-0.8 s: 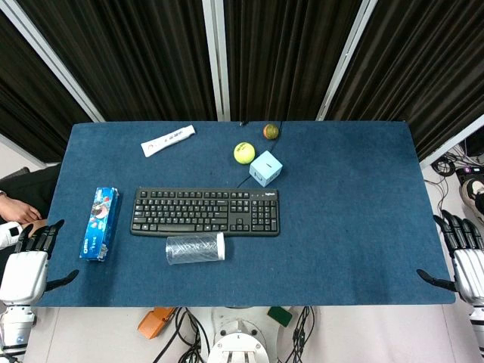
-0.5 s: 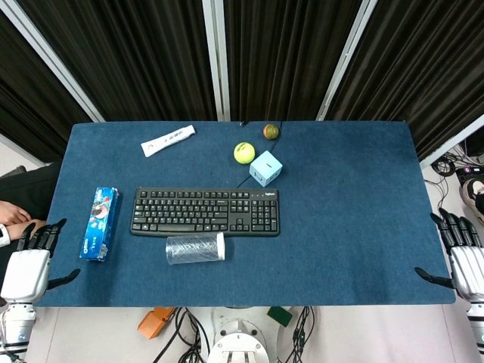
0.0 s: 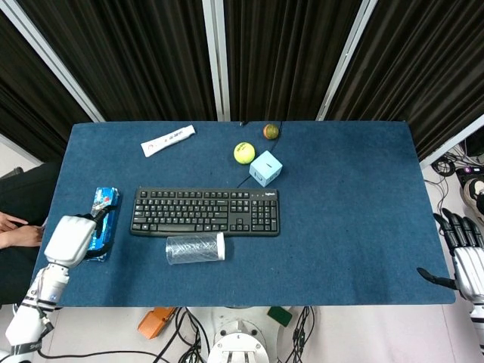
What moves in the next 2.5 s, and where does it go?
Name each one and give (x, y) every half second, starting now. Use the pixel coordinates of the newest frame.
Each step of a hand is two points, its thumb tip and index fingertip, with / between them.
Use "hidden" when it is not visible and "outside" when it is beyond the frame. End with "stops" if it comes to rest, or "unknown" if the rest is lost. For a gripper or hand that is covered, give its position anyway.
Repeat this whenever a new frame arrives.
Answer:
left robot hand: (108, 245)/(116, 206) (144, 220)/(157, 197) (154, 220)/(163, 204) (152, 219)/(163, 202) (131, 213)/(139, 188) (95, 238)/(90, 197)
human hand on the left: (18, 220)/(28, 223) (38, 216)/(46, 222) (28, 221)/(37, 228) (32, 220)/(40, 227) (29, 223)/(38, 229) (20, 224)/(27, 230)
human hand on the right: (40, 227)/(45, 235) (44, 225)/(48, 234) (41, 229)/(46, 237) (41, 228)/(46, 237) (40, 231)/(45, 239) (29, 237)/(37, 244)

